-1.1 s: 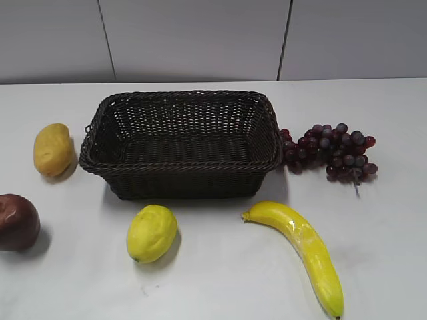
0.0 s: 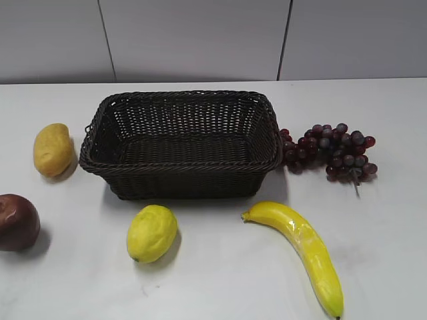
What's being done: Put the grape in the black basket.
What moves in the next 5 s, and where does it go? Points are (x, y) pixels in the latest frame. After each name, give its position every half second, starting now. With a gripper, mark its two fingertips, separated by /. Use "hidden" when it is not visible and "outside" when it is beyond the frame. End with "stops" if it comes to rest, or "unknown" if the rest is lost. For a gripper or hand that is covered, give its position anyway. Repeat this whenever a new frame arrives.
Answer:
bunch of dark red grapes: (330, 151) (330, 151) (330, 151) (330, 151) (330, 151) (328, 153) (328, 155) (341, 59) (284, 21) (198, 50) (194, 123)
robot's right gripper: outside outside (417, 106)/outside (355, 123)/(392, 120) (322, 133)/(354, 124) (314, 153)/(338, 147) (319, 149)/(335, 146) (328, 42)/(345, 41) outside (175, 18)/(193, 15) (178, 113)/(192, 108)

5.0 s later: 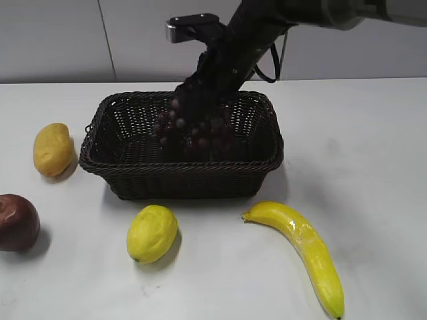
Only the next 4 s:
bunch of dark red grapes: (194, 129) (185, 137) stops
robot's right gripper: (179, 117)/(193, 112) (173, 124)/(202, 112) (196, 65)/(229, 50) outside (309, 38)/(352, 19) outside outside outside outside

